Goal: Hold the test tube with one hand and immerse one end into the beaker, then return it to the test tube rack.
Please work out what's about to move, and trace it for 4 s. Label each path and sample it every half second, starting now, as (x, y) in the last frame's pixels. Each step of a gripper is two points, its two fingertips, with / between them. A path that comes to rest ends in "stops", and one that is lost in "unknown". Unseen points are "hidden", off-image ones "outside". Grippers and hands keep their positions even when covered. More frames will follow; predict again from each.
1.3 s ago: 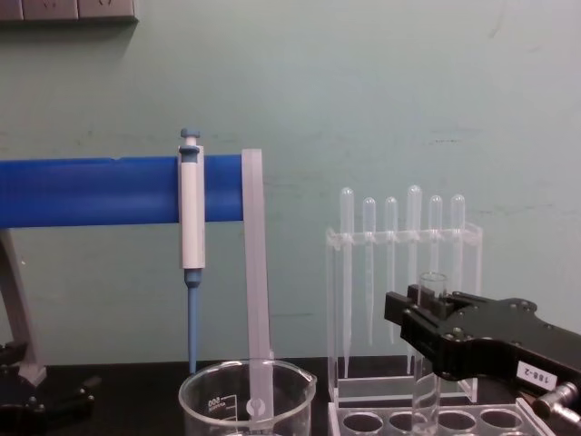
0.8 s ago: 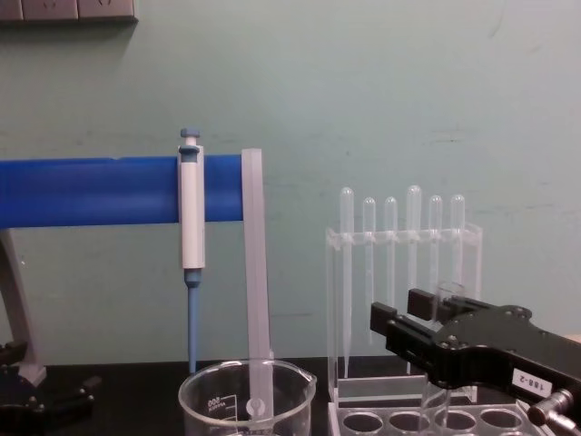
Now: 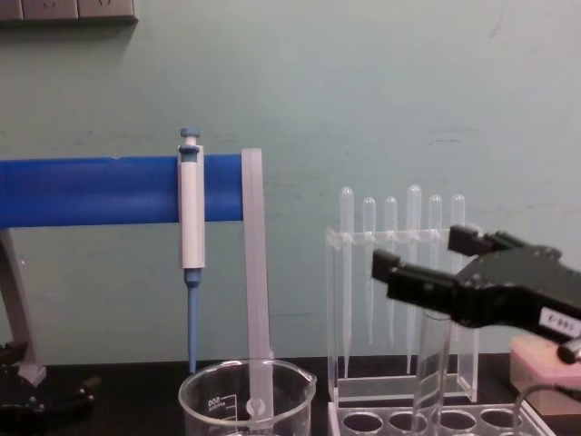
robot's right gripper: (378, 269)/(451, 240) (457, 207)/(534, 187) (545, 281)/outside (566, 344)/outside (564, 363)/outside stops

